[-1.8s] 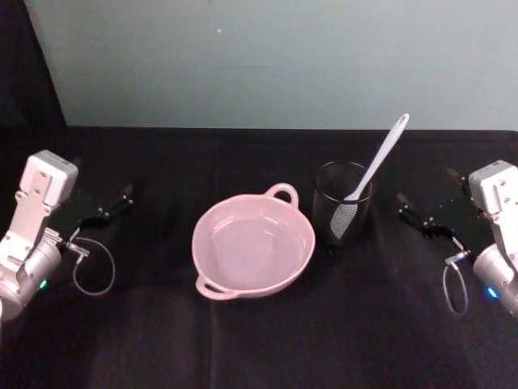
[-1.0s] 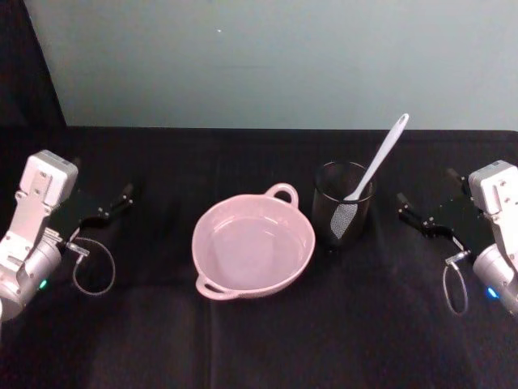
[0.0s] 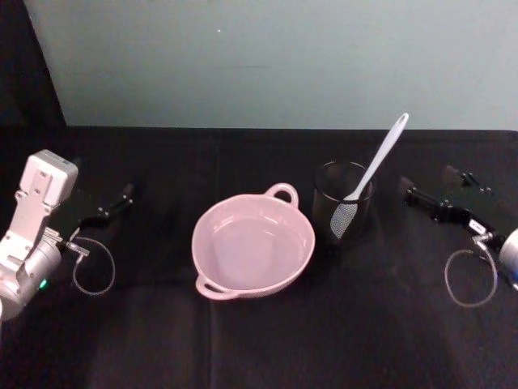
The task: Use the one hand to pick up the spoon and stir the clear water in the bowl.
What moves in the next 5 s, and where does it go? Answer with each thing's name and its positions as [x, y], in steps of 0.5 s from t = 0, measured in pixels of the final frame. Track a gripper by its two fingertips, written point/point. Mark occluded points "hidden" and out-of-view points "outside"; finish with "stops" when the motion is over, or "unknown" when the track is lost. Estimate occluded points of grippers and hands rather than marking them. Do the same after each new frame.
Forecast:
white spatula spoon: [367, 177] [367, 177] [367, 177] [367, 177] [367, 177] [367, 177] [366, 172] [365, 153] [357, 112] [314, 114] [275, 157]
robot's right gripper: [401, 185]/[444, 172] [383, 162]/[418, 160] [373, 137]/[407, 141] [363, 132]/[397, 135] [363, 131]/[395, 134] [371, 132]/[388, 134] [379, 134]/[384, 134] [372, 113]/[377, 112] [367, 57]/[373, 54] [309, 60]/[314, 57] [263, 119]/[268, 113]

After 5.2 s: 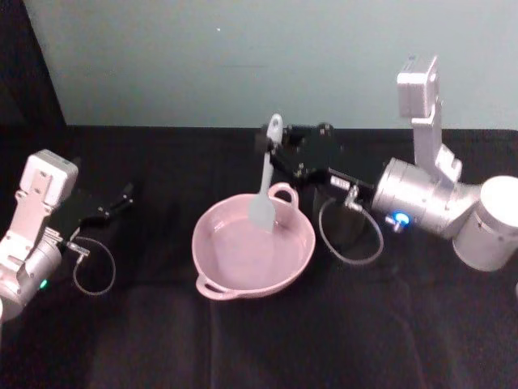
white spatula spoon: [266, 177] [263, 210] [249, 222] [242, 219] [250, 217] [259, 216] [258, 210] [242, 198] [227, 186] [257, 183] [262, 195]
robot's right gripper: [257, 145]/[261, 139] [255, 182]/[259, 176] [233, 197]/[236, 191] [215, 173]/[219, 167] [231, 148]/[235, 143] [254, 157]/[258, 152] [238, 190]/[242, 184] [204, 187]/[209, 181] [211, 145]/[216, 141] [244, 128]/[249, 123] [251, 158]/[256, 153]

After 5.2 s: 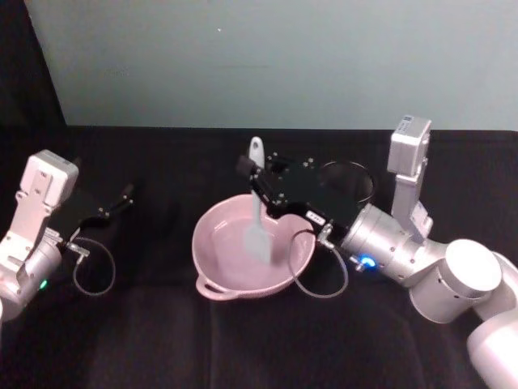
white spatula spoon: [257, 203] [230, 201] [230, 184] [256, 176] [266, 195] [243, 211] [250, 194] [258, 176] [256, 191] [253, 215] [244, 199]
robot's right gripper: [239, 162]/[244, 157] [209, 160]/[214, 156] [213, 142]/[218, 137] [245, 128]/[251, 125] [249, 155]/[255, 150] [225, 171]/[230, 166] [211, 153]/[216, 149] [243, 127]/[248, 123] [261, 144]/[266, 140] [236, 171]/[241, 166] [211, 166]/[216, 161]

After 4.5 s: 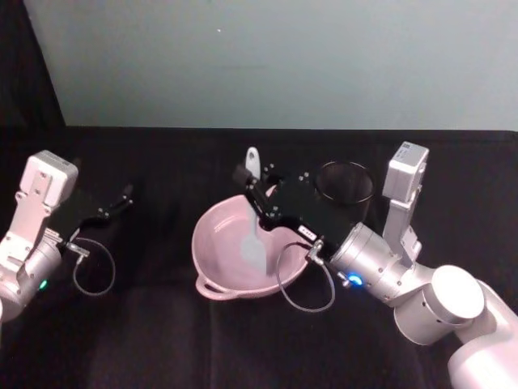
white spatula spoon: [253, 215] [244, 199] [234, 182] [251, 186] [262, 205] [235, 211] [235, 192] [256, 185] [272, 194] [282, 199] [287, 202]
robot's right gripper: [236, 171]/[241, 166] [211, 166]/[216, 161] [219, 141]/[225, 137] [254, 135]/[260, 131] [248, 165]/[253, 159] [216, 174]/[221, 168] [218, 151]/[224, 147] [248, 137]/[254, 133] [255, 155]/[260, 151] [268, 150]/[273, 147] [271, 156]/[276, 152]

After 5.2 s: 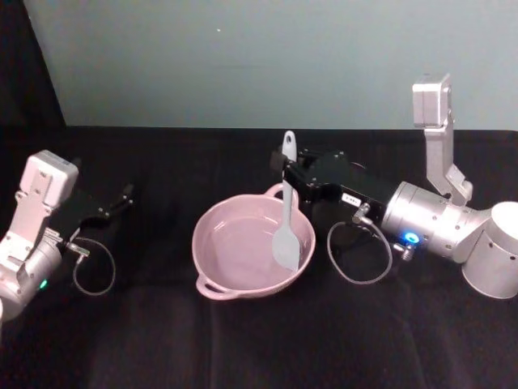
white spatula spoon: [287, 203] [299, 182] [316, 134] [352, 119] [373, 116] [371, 136] [368, 160] [366, 169] [364, 174] stops
robot's right gripper: [273, 159]/[278, 156] [284, 138]/[289, 134] [313, 82]/[318, 80] [372, 47]/[377, 47] [391, 65]/[395, 66] [388, 83]/[393, 84] [387, 114]/[391, 116] [381, 123]/[386, 124] [380, 127]/[385, 128] [377, 130]/[381, 131] [370, 127]/[385, 131]

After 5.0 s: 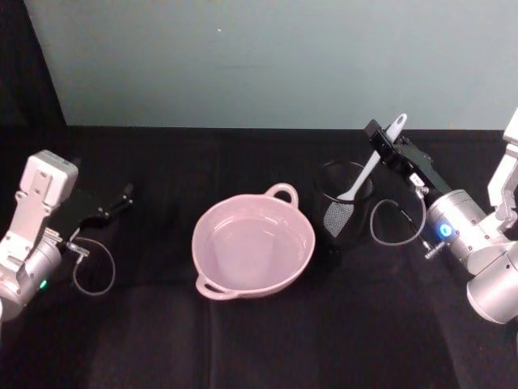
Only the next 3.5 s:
robot's right gripper: [370, 127]/[385, 131] [363, 125]/[393, 132] [374, 134]/[407, 137] [397, 150]/[440, 137] [425, 144]/[472, 133] stops

